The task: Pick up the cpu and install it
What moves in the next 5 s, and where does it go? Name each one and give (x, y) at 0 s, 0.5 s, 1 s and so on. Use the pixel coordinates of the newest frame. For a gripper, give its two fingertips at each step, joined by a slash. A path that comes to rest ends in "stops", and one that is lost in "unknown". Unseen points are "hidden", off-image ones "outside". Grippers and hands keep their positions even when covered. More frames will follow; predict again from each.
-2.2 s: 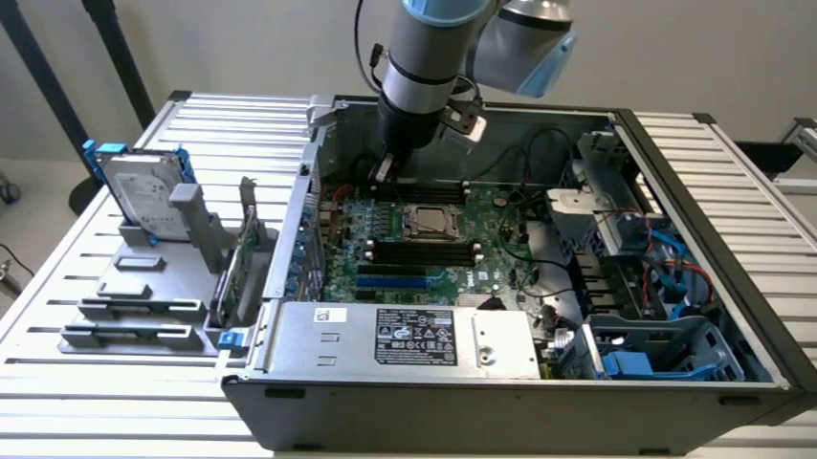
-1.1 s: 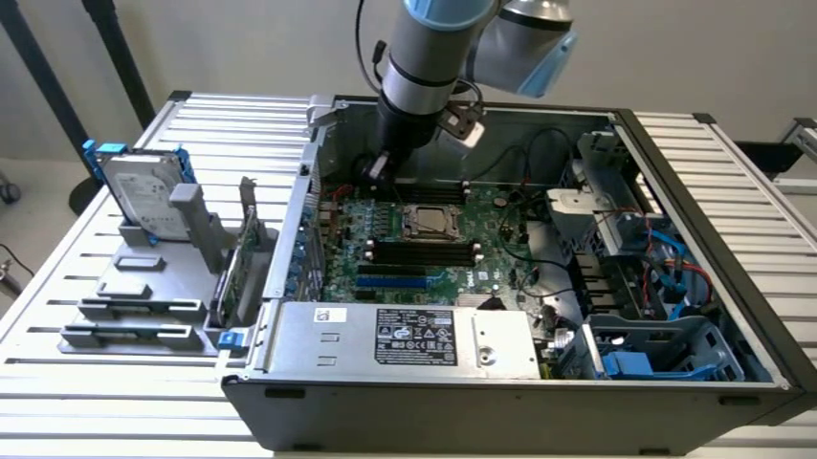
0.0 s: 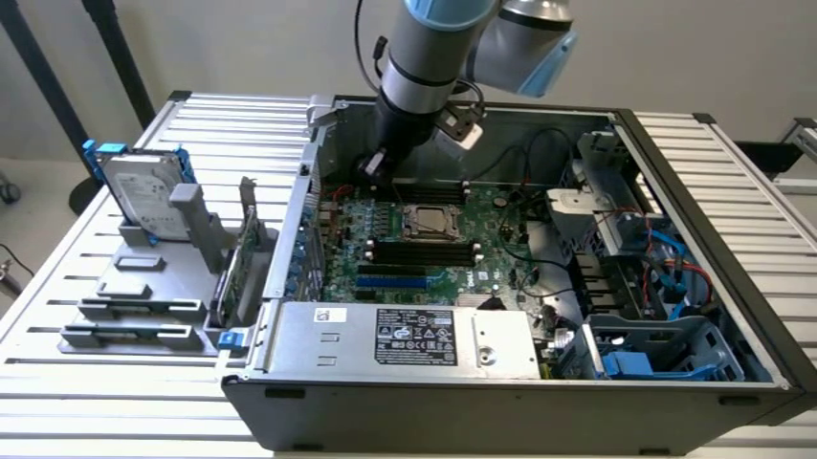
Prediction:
thin metal socket lever: (397, 191) (397, 191) (397, 191) (397, 191) (400, 191) (405, 191) (410, 191) (415, 191) stops
gripper: (383, 187)/(384, 187) (382, 186)/(382, 186) (378, 186)/(378, 186) (381, 186)/(382, 185) (385, 183)/(385, 183) (386, 181)/(386, 181) (387, 178)/(388, 178) (390, 180)/(391, 179) (400, 184)/(400, 184) (401, 188)/(402, 188) (408, 190)/(408, 190)

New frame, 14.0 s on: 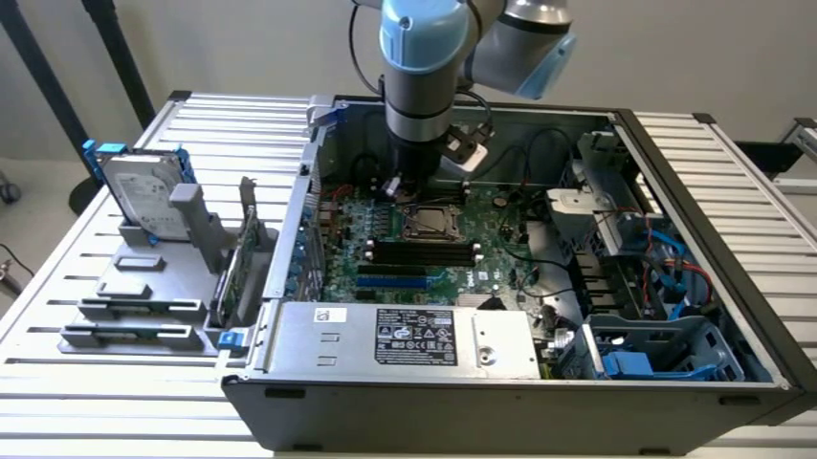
gripper: (415, 203)/(415, 203) (416, 204)/(416, 203) (417, 204)/(417, 204) (419, 205)/(419, 204) (421, 205)/(421, 205) (423, 205)/(423, 205) (424, 206)/(424, 205) (425, 206)/(425, 205) (428, 206)/(428, 205) stops

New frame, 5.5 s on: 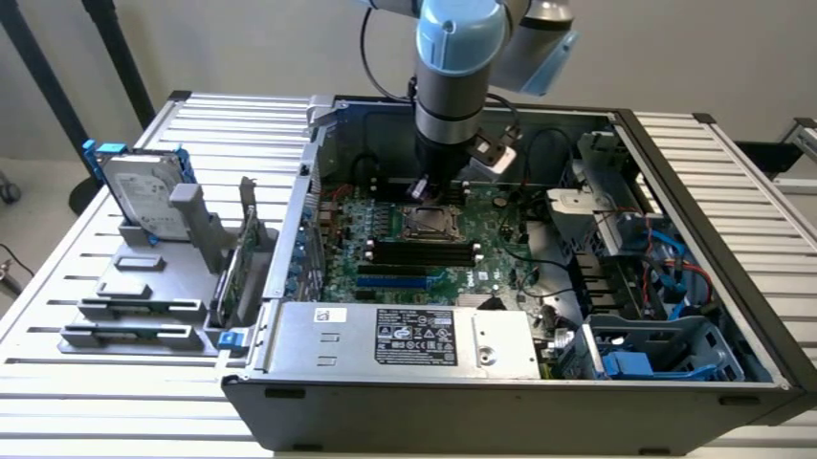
gripper: (437, 206)/(437, 206) (439, 206)/(439, 206) (439, 207)/(439, 207) (440, 208)/(440, 207) (440, 207)/(441, 207) (441, 203)/(441, 202) (440, 197)/(440, 197) (435, 200)/(436, 200) (431, 203)/(431, 203) (425, 206)/(426, 205) (419, 207)/(419, 207)

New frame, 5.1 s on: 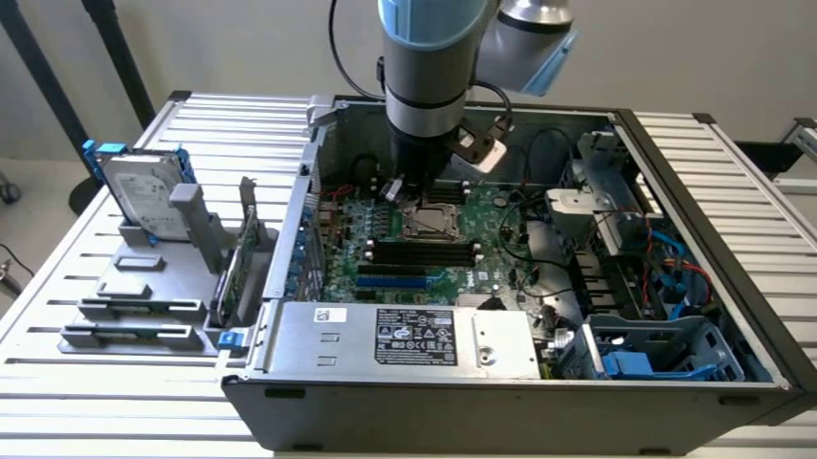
gripper: (418, 208)/(418, 208) (414, 212)/(414, 212) (413, 215)/(413, 214) (410, 218)/(410, 217) (411, 220)/(411, 220) (407, 222)/(408, 222) (406, 225)/(406, 225) (405, 227)/(405, 227) (403, 231)/(403, 230) (400, 233)/(401, 233) (398, 236)/(398, 235)

